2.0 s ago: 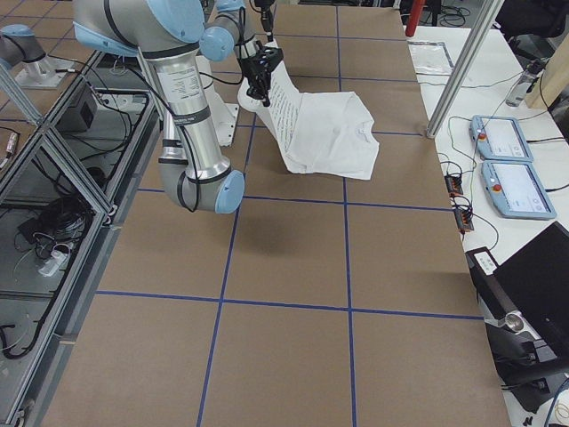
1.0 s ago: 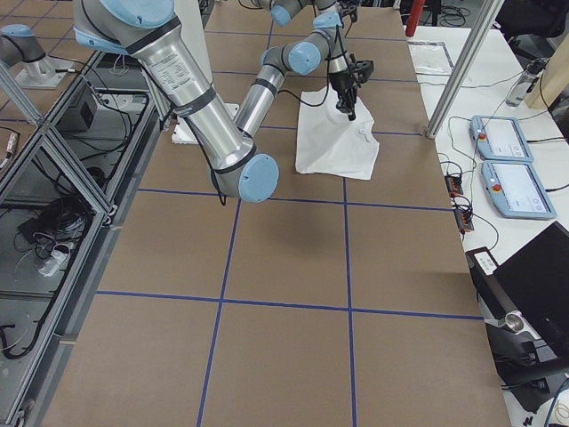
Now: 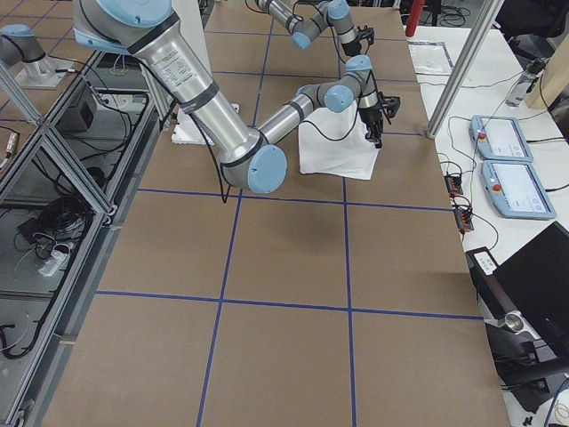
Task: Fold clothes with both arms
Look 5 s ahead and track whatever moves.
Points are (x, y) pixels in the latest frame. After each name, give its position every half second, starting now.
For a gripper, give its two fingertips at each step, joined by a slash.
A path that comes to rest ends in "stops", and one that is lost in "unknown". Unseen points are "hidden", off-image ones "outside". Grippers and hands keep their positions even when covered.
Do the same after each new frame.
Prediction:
white T-shirt: (338, 133) (338, 133) (339, 133) (339, 133) (339, 133) (339, 133) (339, 132) (342, 126) (345, 121) (358, 114) (366, 111)
robot's left gripper: (362, 77)/(362, 77) (364, 75)/(364, 75) (363, 71)/(361, 78) (340, 76)/(336, 85) (316, 89)/(312, 96) (311, 93)/(308, 98) (309, 97)/(308, 99) (309, 92)/(309, 92) (344, 79)/(344, 79) (384, 79)/(384, 80) (393, 70)/(392, 74)
robot's right gripper: (379, 148)/(379, 148) (378, 150)/(378, 150) (378, 142)/(374, 152) (376, 136)/(371, 150) (375, 135)/(370, 150) (375, 134)/(370, 149) (374, 134)/(369, 149) (374, 134)/(369, 149) (372, 133)/(367, 147) (368, 128)/(364, 143) (362, 121)/(356, 136)

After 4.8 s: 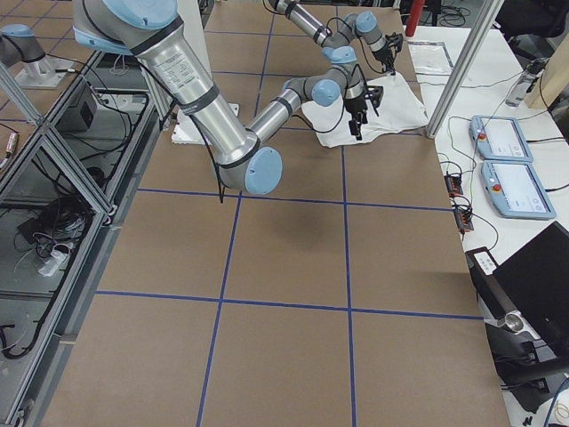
white T-shirt: (366, 110) (366, 112) (366, 112) (366, 112) (366, 112) (366, 112) (363, 113) (359, 113) (355, 114) (346, 121) (337, 130)
robot's left gripper: (393, 75)/(393, 76) (387, 63)/(384, 72) (381, 59)/(378, 70) stops
robot's right gripper: (365, 125)/(360, 140) (363, 117)/(356, 131) (369, 120)/(362, 134) (364, 129)/(360, 141) (362, 136)/(358, 146) (361, 139)/(358, 146) (360, 138)/(360, 139) (348, 130)/(348, 131) (318, 136)/(318, 137) (312, 141)/(311, 144) (326, 126)/(321, 138)

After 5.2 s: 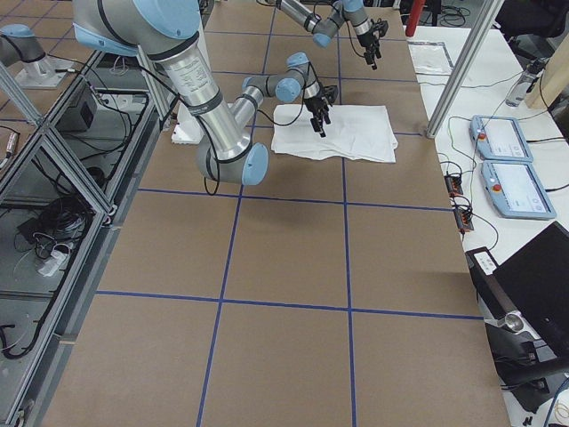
robot's left gripper: (379, 59)/(375, 70) (378, 60)/(374, 70) (378, 60)/(374, 70) (378, 60)/(374, 71) (377, 61)/(373, 71) (376, 61)/(372, 72) (357, 64)/(353, 71) (315, 72)/(312, 76) (291, 89)/(289, 93) (285, 104)/(285, 109) (283, 107)/(282, 113)
robot's right gripper: (328, 125)/(324, 137) (323, 135)/(319, 143) (318, 141)/(316, 145) (320, 146)/(320, 146) (321, 158)/(321, 158) (321, 150)/(320, 156) (311, 131)/(309, 147) (296, 129)/(292, 148) (287, 141)/(283, 161) stops

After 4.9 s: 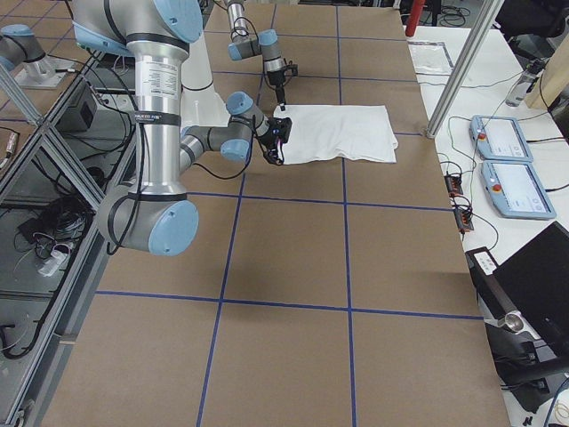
robot's right gripper: (287, 142)/(282, 162) (286, 142)/(282, 162) (286, 142)/(281, 162) (286, 137)/(277, 155) (284, 133)/(270, 148) (284, 135)/(269, 148) (285, 136)/(271, 148) (286, 138)/(272, 149) (288, 138)/(274, 149) (284, 142)/(282, 144) (283, 133)/(282, 134)

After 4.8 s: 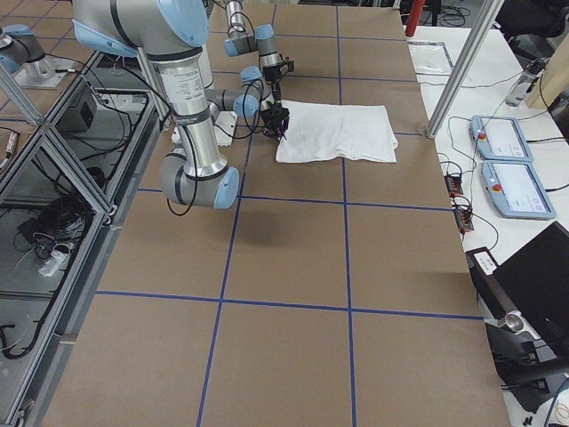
white T-shirt: (334, 133) (322, 128) (310, 124) (313, 124) (321, 127) (328, 129) (329, 130) stops
robot's left gripper: (280, 109)/(280, 109) (273, 89)/(273, 89) (268, 76)/(267, 76) (296, 76)/(295, 77) (327, 85)/(327, 86) (341, 97)/(341, 97) (344, 95)/(343, 101) (352, 81)/(348, 91) stops
robot's right gripper: (285, 141)/(284, 142) (272, 119)/(271, 120) (268, 108)/(266, 109) (294, 101)/(293, 102) (326, 111)/(325, 113) (346, 125)/(345, 127) (352, 120)/(346, 129) (349, 116)/(339, 130) (357, 125)/(348, 137) (361, 132)/(354, 140) (358, 138)/(357, 140)

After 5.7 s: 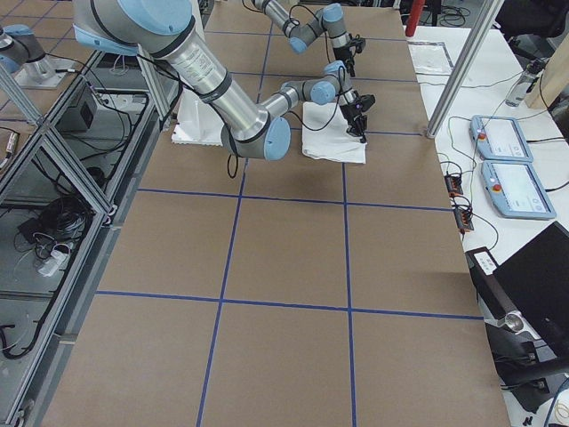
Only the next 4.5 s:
robot's left gripper: (353, 78)/(348, 87) (352, 79)/(347, 88) (348, 89)/(344, 99) (346, 99)/(343, 109) (356, 101)/(355, 112) (374, 89)/(374, 101) (373, 82)/(372, 93) (358, 48)/(353, 59) (353, 5)/(345, 15) outside
robot's right gripper: (364, 142)/(364, 143) (367, 140)/(364, 144) (370, 129)/(366, 140) (368, 129)/(366, 141) (368, 132)/(365, 144) (367, 134)/(364, 147) (364, 131)/(362, 145) (357, 140)/(360, 155) (342, 182)/(352, 202) (300, 250)/(304, 279)

